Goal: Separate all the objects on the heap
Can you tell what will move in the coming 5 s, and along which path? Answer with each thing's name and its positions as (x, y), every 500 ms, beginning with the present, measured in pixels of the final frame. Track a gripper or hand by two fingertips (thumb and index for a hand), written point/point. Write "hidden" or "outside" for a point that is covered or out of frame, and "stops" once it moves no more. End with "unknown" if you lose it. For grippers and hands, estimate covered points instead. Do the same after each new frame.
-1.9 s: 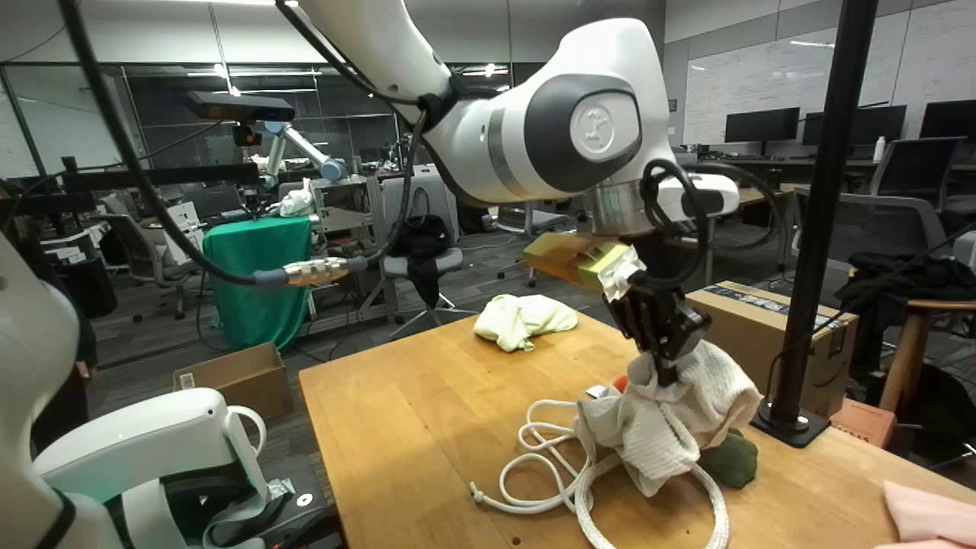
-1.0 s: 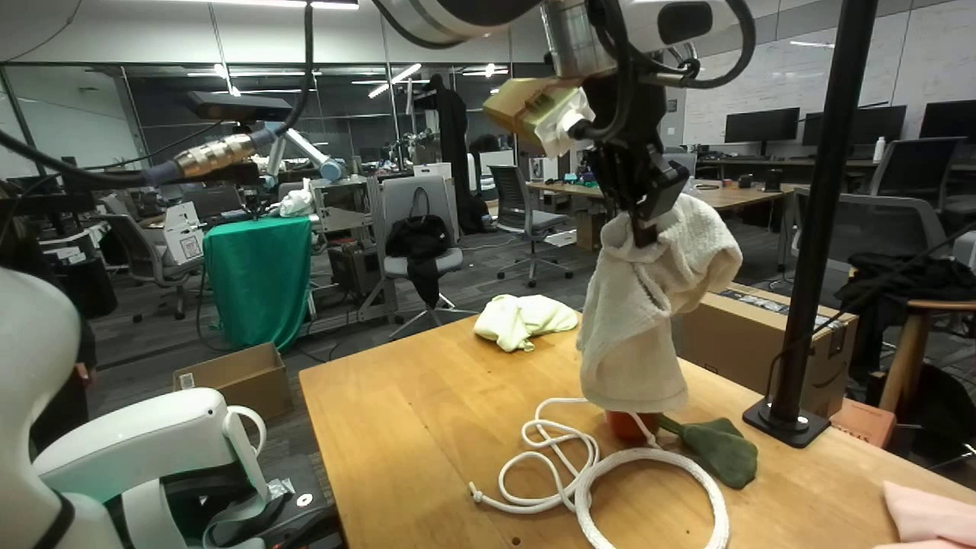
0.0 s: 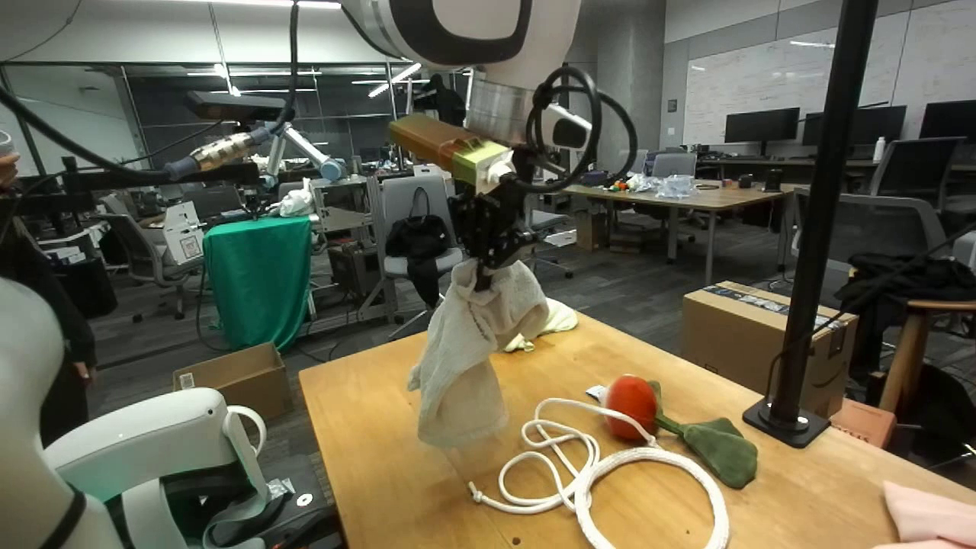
white towel: (474, 346) (420, 353) (389, 347) (377, 332) (382, 350) (386, 368) stops
human hand on the left: (8, 153)/(17, 157) (42, 162)/(58, 164) (53, 161)/(70, 167) (65, 157)/(82, 160) (65, 162)/(80, 165) (64, 168)/(78, 173) (64, 201)/(79, 201) (59, 224)/(74, 224) (47, 237)/(61, 240) (44, 249)/(57, 254) outside
human hand on the right: (90, 374)/(85, 381) (92, 372)/(87, 380) (92, 372)/(87, 380) (91, 372)/(87, 380) (91, 371)/(86, 379) (90, 371)/(85, 378) (87, 371)/(82, 378) (83, 370)/(79, 378) (79, 369)/(74, 377) (73, 369)/(69, 377) (69, 370)/(65, 377)
gripper: (483, 290)/(477, 285) (429, 294)/(422, 291) (397, 296)/(391, 293) (386, 275)/(382, 271) (383, 274)/(376, 268) (389, 289)/(364, 265) (432, 316)/(395, 295) (503, 352)/(462, 336) (571, 364)/(530, 350) (615, 378)/(576, 365) (627, 388)/(593, 371)

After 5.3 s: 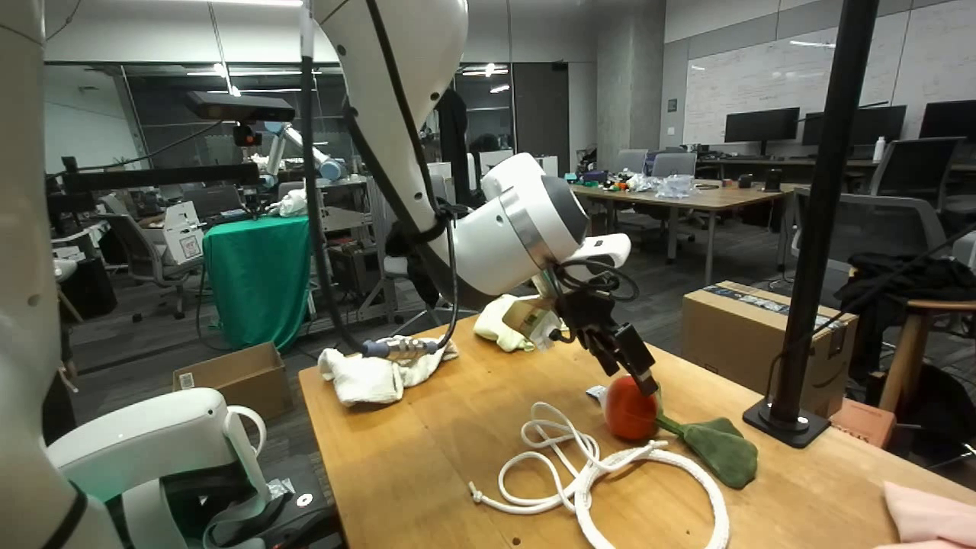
red plush radish with green leaves: (674, 427) (680, 430) (685, 434) (684, 432) (657, 411) (631, 390) (628, 384) (631, 383) (631, 383) (632, 388) (633, 392)
gripper: (649, 390)/(613, 373) (671, 416)/(635, 396) (684, 432)/(653, 412) (678, 423)/(668, 417) (649, 400)/(647, 399) (618, 377)/(616, 376) (627, 363)/(625, 361) (629, 370)/(624, 363) (632, 378)/(614, 357) (629, 365)/(604, 346) (625, 389)/(601, 370)

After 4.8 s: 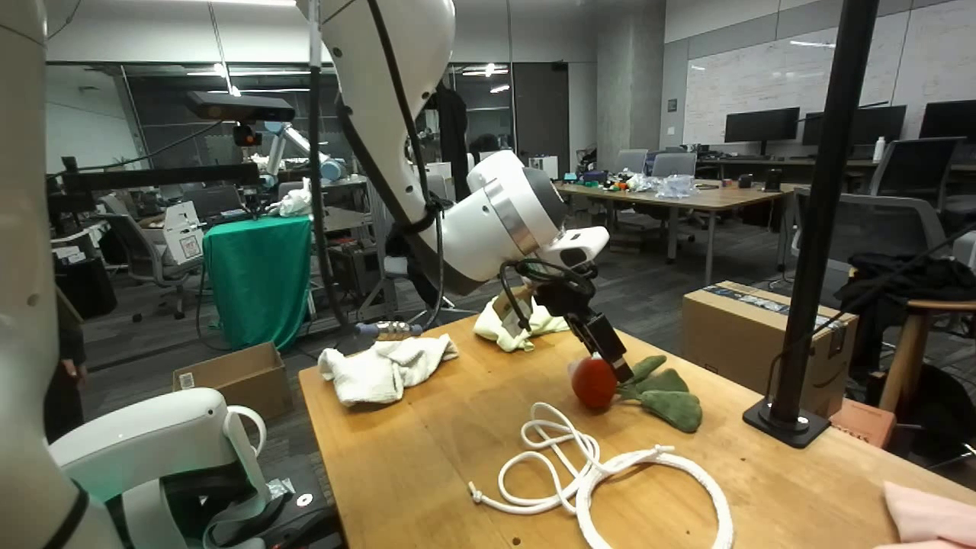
red plush radish with green leaves: (633, 390) (632, 394) (615, 383) (601, 375) stops
gripper: (625, 377)/(601, 359) (618, 394)/(593, 374) (594, 392)/(568, 369) (577, 396)/(556, 365) (601, 384)/(579, 353) (611, 375)/(589, 345) (603, 352)/(580, 327) (594, 374)/(572, 351) (563, 427)/(545, 396) (544, 438)/(527, 404) (538, 443)/(522, 408)

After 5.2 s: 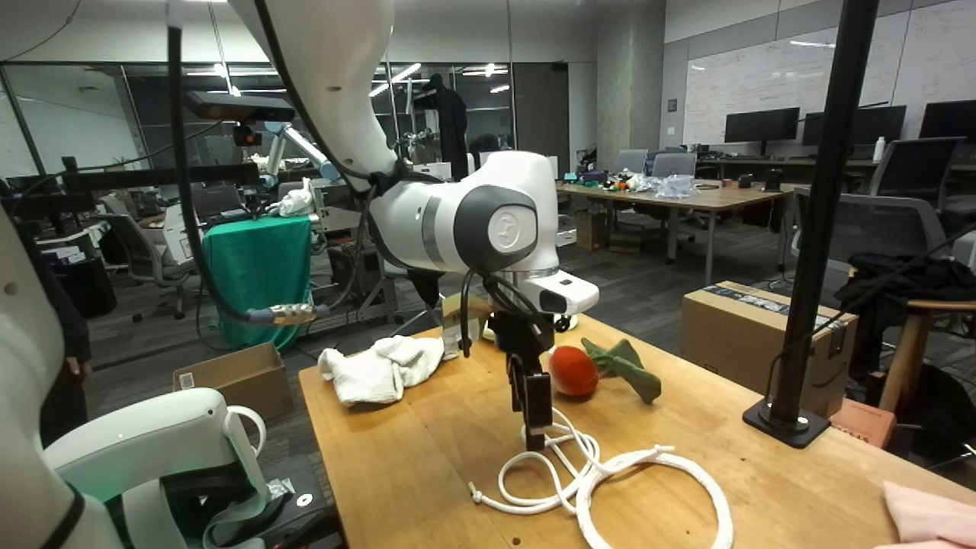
thin white rope: (554, 464) (554, 464) (554, 464) (554, 464) (554, 464) (554, 464) (555, 466) (558, 470) (557, 475) (546, 486) (523, 480)
gripper: (536, 447)/(520, 411) (540, 462)/(525, 422) (540, 485)/(525, 436) (539, 499)/(520, 446) (549, 510)/(526, 456) (552, 513)/(527, 459) (553, 507)/(535, 468) (552, 500)/(548, 492) (555, 503)/(550, 496) (537, 528)/(533, 522) (506, 516)/(501, 512)

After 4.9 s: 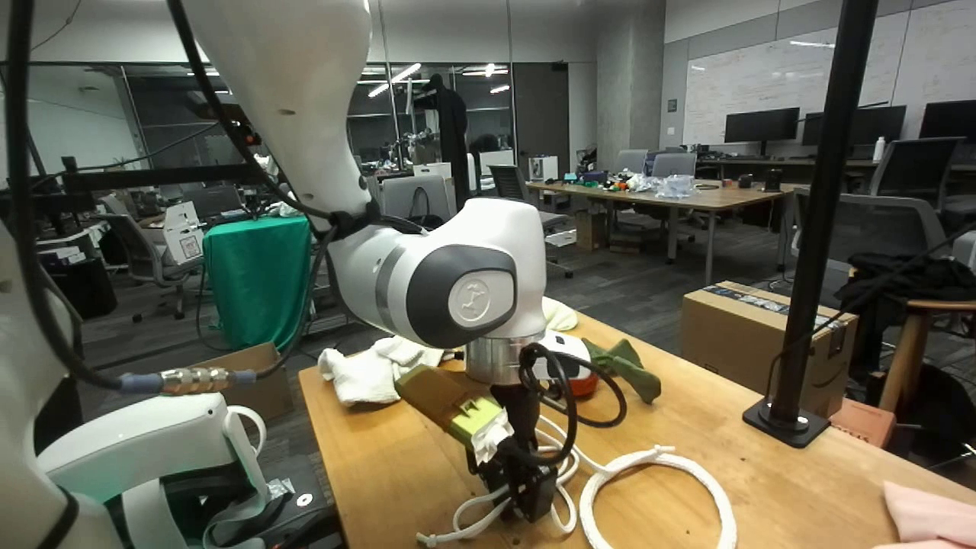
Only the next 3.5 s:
thin white rope: (526, 485) (495, 448) (472, 444) (467, 452) (469, 459) (472, 466) stops
gripper: (510, 521)/(504, 517) (476, 472)/(470, 469) (452, 461)/(446, 459) (455, 488)/(449, 486) (458, 513)/(443, 506) (472, 513)/(421, 490) (503, 451)/(440, 424) (546, 370)/(482, 335)

